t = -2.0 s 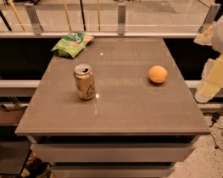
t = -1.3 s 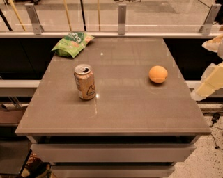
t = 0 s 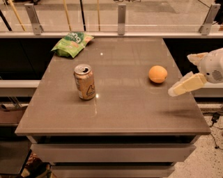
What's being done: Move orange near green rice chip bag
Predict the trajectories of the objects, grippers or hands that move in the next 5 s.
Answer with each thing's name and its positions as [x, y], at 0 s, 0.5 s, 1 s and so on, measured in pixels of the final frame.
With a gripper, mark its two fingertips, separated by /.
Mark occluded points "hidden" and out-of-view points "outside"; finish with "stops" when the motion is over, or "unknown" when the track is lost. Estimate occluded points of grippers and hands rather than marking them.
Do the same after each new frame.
orange: [158, 74] [158, 74] [158, 74] [158, 74] [158, 74] [158, 74] [158, 74] [158, 73] [158, 73] [157, 72] [154, 68]
white gripper with yellow fingers: [170, 93]/[188, 57] [164, 90]/[184, 57] [159, 88]/[181, 58] [157, 87]/[179, 59] [155, 86]/[178, 59] [153, 85]/[174, 59] [151, 82]/[165, 64] [152, 79]/[159, 67] [152, 79]/[159, 67] [150, 78]/[157, 66] [148, 74]/[155, 63]

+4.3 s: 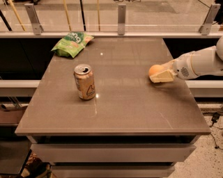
orange: [158, 73] [155, 70] [154, 63] [150, 52] [143, 43] [135, 36] [126, 31] [119, 31] [113, 34] [106, 40] [99, 46]
white gripper with yellow fingers: [151, 79]/[158, 67] [149, 76]/[156, 64] [147, 69]/[154, 57] [143, 58]/[150, 47] [137, 49]/[144, 38] [130, 42]/[135, 31] [121, 38]/[126, 27] [115, 38]/[119, 27] [108, 40]/[114, 29] [101, 47]/[106, 36] [94, 52]/[100, 41]

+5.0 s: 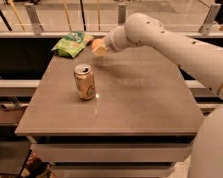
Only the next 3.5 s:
orange: [99, 46] [95, 49] [93, 49] [91, 48] [89, 48] [88, 49] [87, 49] [89, 50]
white gripper with yellow fingers: [94, 52]/[100, 41] [91, 55]/[96, 44] [88, 56]/[94, 45] [87, 55]/[92, 44] [85, 55]/[90, 43] [84, 56]/[89, 44] [84, 56]/[89, 45] [80, 64]/[94, 39]

